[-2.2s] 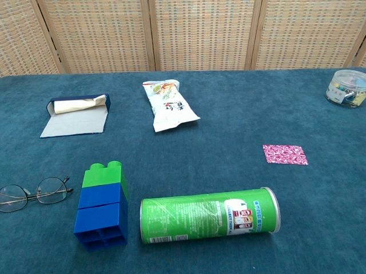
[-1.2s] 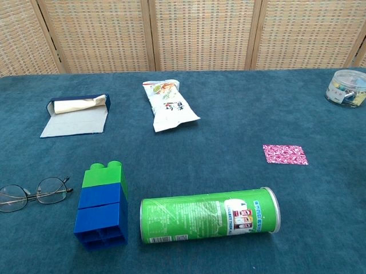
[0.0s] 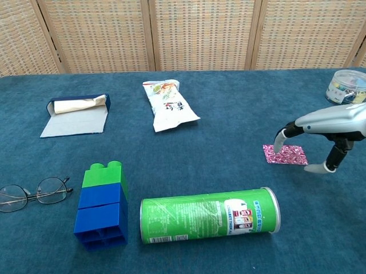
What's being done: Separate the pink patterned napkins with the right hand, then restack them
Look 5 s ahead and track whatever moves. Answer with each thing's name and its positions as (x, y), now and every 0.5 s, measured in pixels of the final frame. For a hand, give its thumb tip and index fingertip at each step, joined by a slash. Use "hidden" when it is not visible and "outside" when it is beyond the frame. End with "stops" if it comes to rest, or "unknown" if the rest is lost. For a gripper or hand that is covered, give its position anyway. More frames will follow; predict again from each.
pink patterned napkin: (285, 155) (289, 154) (308, 152) (324, 151) (327, 150) (327, 150) (327, 150) (327, 150) (328, 147) stops
pink patterned napkin: (285, 155) (287, 154) (295, 154) (295, 154) (295, 154) (295, 154) (295, 154) (295, 154) (293, 146) (292, 139) (291, 136)
right robot hand: (305, 168)/(277, 151) (314, 173)/(285, 158) (337, 172)/(308, 157) (360, 168)/(335, 153) (348, 163)/(322, 148) (330, 163)/(302, 149) (320, 167)/(292, 152) (320, 174)/(292, 159) (319, 166)/(292, 152) (315, 156)/(291, 143) (320, 148)/(294, 135)

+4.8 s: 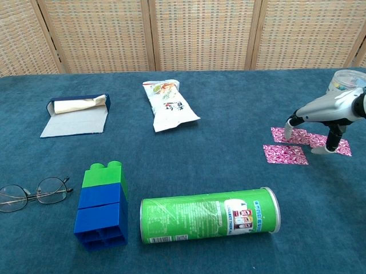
pink patterned napkin: (329, 144) (329, 144) (329, 144) (330, 145) (336, 151) (340, 154) stops
right robot hand: (312, 151)/(287, 138) (332, 144)/(304, 131) (352, 151)/(325, 139) (361, 157)/(333, 145) (365, 164)/(340, 151) (360, 157)/(328, 134) (330, 160)/(305, 134) (304, 162)/(285, 137) (298, 164)/(281, 140) (298, 166)/(282, 142) (298, 167)/(283, 143)

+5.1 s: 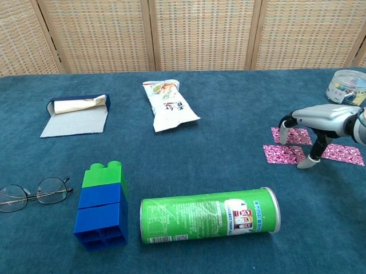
pink patterned napkin: (285, 155) (285, 155) (285, 155) (285, 155) (287, 155) (292, 147) (314, 135) (336, 140) (346, 146) (345, 149) (344, 151)
right robot hand: (299, 167)/(283, 143) (300, 167)/(286, 144) (299, 167)/(285, 144) (299, 167)/(286, 146) (301, 165)/(287, 145) (306, 157)/(292, 137) (328, 146)/(314, 126) (351, 151)/(337, 131) (362, 157)/(348, 136) (363, 158)/(348, 136) (348, 149)/(332, 127)

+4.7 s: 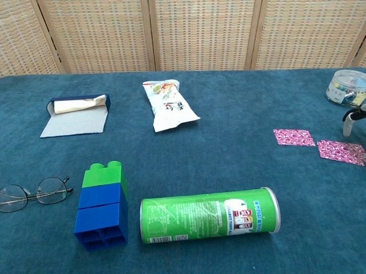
right robot hand: (363, 158)/(347, 135) (338, 143)/(322, 121) (312, 140)/(298, 119) (301, 142)/(288, 121) (303, 145)/(291, 125) (306, 147)/(294, 127) (307, 148)/(295, 128) (307, 148)/(296, 128) (307, 148)/(297, 129) (307, 147)/(297, 129) (307, 145)/(297, 127)

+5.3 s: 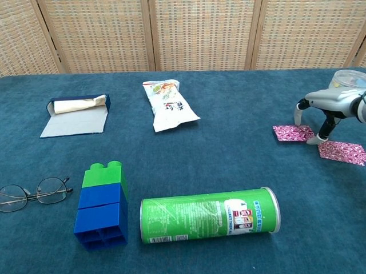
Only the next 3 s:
pink patterned napkin: (294, 133) (311, 128) (340, 137) (346, 141) (342, 144) (340, 147) (340, 147)
right robot hand: (308, 143)/(298, 124) (325, 139)/(315, 120) (354, 147)/(346, 129) (361, 151)/(351, 133) (362, 149)/(348, 131) (365, 142)/(353, 121) outside

